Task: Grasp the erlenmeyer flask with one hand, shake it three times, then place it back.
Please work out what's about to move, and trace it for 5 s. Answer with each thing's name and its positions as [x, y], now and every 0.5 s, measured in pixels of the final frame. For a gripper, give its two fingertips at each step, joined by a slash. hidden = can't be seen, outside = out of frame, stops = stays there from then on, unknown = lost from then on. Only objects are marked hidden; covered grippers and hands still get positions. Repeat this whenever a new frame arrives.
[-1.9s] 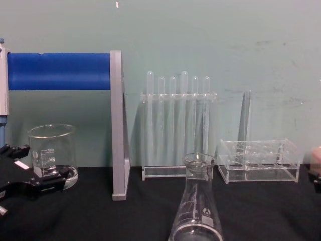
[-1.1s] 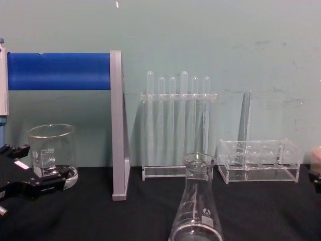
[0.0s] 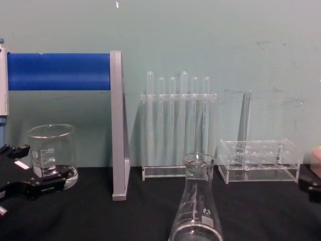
glass erlenmeyer flask: [197, 211] [197, 211] [197, 211] [197, 211] [197, 211] [197, 211] [197, 211] [197, 211] [197, 211] [204, 201] [218, 175]
robot's right gripper: [303, 179]/outside [274, 181]/[309, 159] [239, 188]/[270, 165] [212, 191]/[243, 167] [189, 190]/[221, 167] [178, 183]/[211, 162] [172, 182]/[206, 162] [173, 181]/[205, 162] [180, 176]/[198, 165] [187, 170]/[202, 161] [205, 127]/[220, 120]

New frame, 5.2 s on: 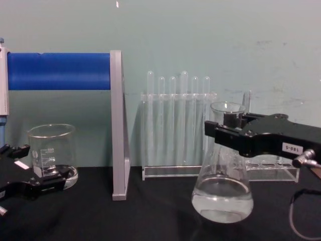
glass erlenmeyer flask: [224, 164] [221, 169] [203, 178] [184, 188] [197, 179] [244, 155] [278, 137] [255, 143] [212, 158] [191, 172] [197, 171]
robot's right gripper: [209, 124]/[224, 117] [205, 129]/[221, 121] [175, 139]/[193, 130] [149, 154]/[168, 142] [178, 135]/[196, 126] [241, 107]/[258, 101] [274, 99]/[291, 94] [244, 104]/[261, 99] [198, 114]/[215, 107] [171, 127]/[189, 118] [179, 125]/[197, 116]

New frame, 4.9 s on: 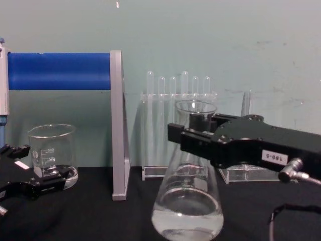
glass erlenmeyer flask: [190, 175] [228, 155] [267, 139] [292, 132] [272, 137] [225, 152] [205, 157] [203, 157] [229, 144] [256, 135] [260, 135]
robot's right gripper: [172, 127]/[189, 118] [211, 114]/[228, 107] [260, 99]/[276, 95] [288, 94]/[305, 90] [265, 96]/[282, 92] [209, 107]/[226, 101] [175, 118]/[193, 110] [172, 119]/[191, 110] [215, 102]/[232, 97] [253, 94]/[270, 90] [264, 94]/[281, 90]

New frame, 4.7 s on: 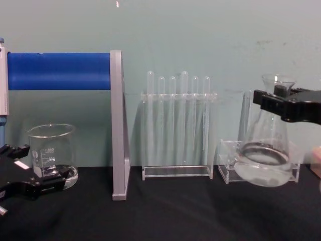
glass erlenmeyer flask: [266, 132] [256, 138] [246, 144] [238, 152] [236, 169] [234, 188] [234, 195] [234, 201] [233, 207] stops
robot's right gripper: [258, 94]/[275, 90] [261, 96]/[278, 92] [238, 103]/[255, 98] [227, 108]/[244, 103] [223, 128]/[240, 122] [220, 149]/[237, 142] [220, 157]/[236, 150] [220, 163]/[236, 156] [219, 171]/[235, 164] [219, 172]/[235, 165] [215, 174]/[238, 164]

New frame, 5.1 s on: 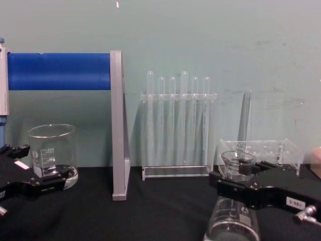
robot's right gripper: [213, 175]/[240, 163] [209, 178]/[245, 162] [218, 180]/[253, 164] [246, 191]/[279, 172] [281, 180]/[316, 163] [307, 155]/outside [314, 155]/outside stops

